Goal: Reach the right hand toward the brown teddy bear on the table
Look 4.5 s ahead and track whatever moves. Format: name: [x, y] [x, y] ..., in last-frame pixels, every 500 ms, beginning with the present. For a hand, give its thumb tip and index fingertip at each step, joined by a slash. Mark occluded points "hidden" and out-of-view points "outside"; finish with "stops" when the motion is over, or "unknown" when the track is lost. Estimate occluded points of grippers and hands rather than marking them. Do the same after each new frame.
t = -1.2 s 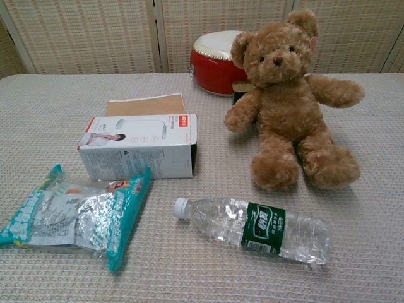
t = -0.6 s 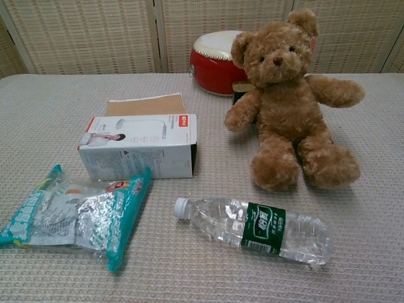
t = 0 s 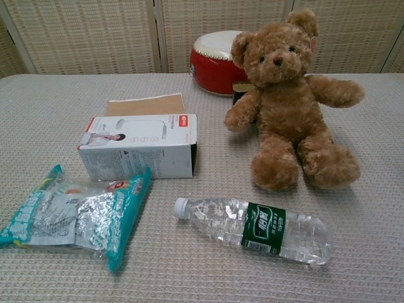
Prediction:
right five-fingered robot hand: outside [372, 110]/[359, 68] [359, 111]/[349, 74] [346, 111]/[339, 79] [348, 111]/[343, 83] [353, 112]/[349, 86] [356, 106]/[353, 80] [356, 105]/[353, 79] [354, 110]/[352, 85] [357, 107]/[355, 81]

